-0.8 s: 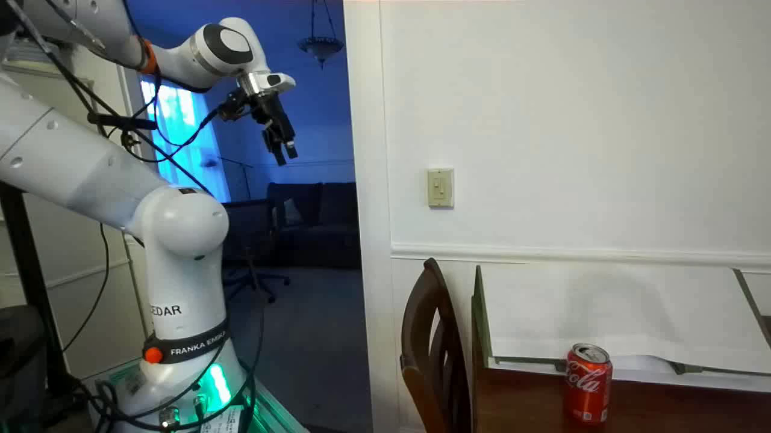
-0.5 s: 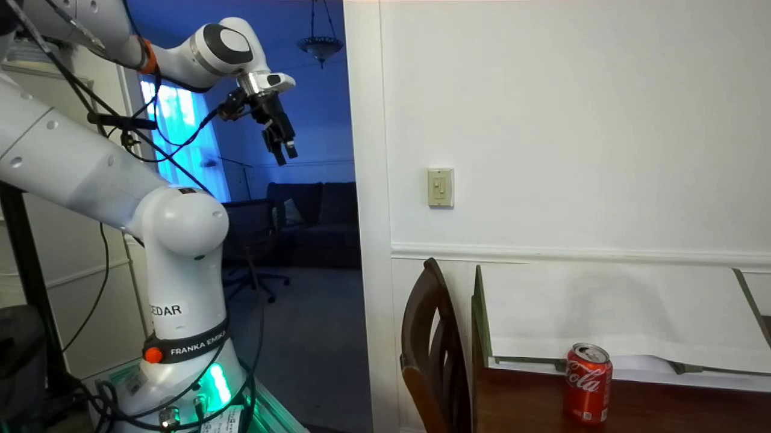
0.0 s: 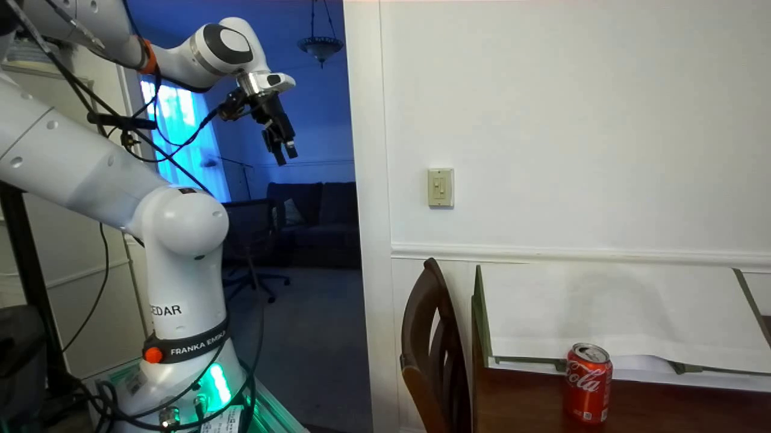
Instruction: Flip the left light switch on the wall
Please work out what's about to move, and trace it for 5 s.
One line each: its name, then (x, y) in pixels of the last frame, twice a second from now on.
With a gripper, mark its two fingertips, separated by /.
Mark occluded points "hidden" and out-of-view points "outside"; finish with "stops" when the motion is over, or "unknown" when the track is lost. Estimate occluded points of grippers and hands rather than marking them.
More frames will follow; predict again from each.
gripper: (295, 157)/(285, 163) (303, 152)/(293, 160) (330, 138)/(315, 147) (362, 119)/(342, 127) (395, 128)/(369, 135) (403, 136)/(374, 139) (403, 137)/(373, 139) (420, 151)/(396, 153) (426, 161)/(419, 162) (430, 169)/(429, 169) (436, 178)/(435, 178)

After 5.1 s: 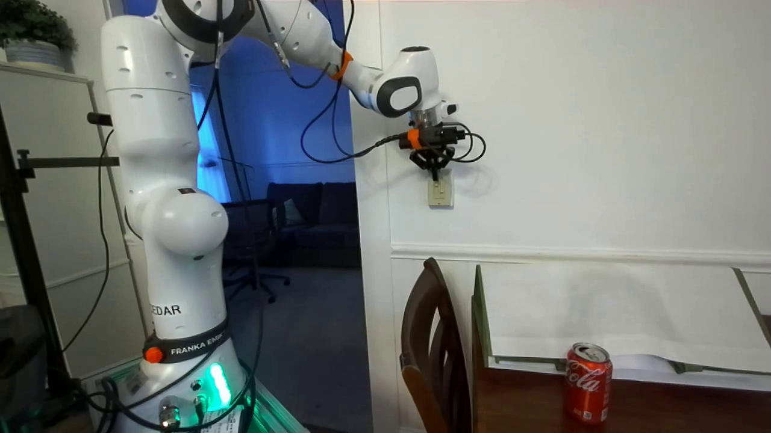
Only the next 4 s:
gripper: (437, 179)/(436, 179) (438, 180)/(437, 180) (437, 184)/(437, 184) (437, 187)/(437, 187) (438, 191)/(437, 191) (437, 191)/(437, 191) (432, 179)/(432, 179) (425, 160)/(411, 158) (411, 127)/(386, 128)

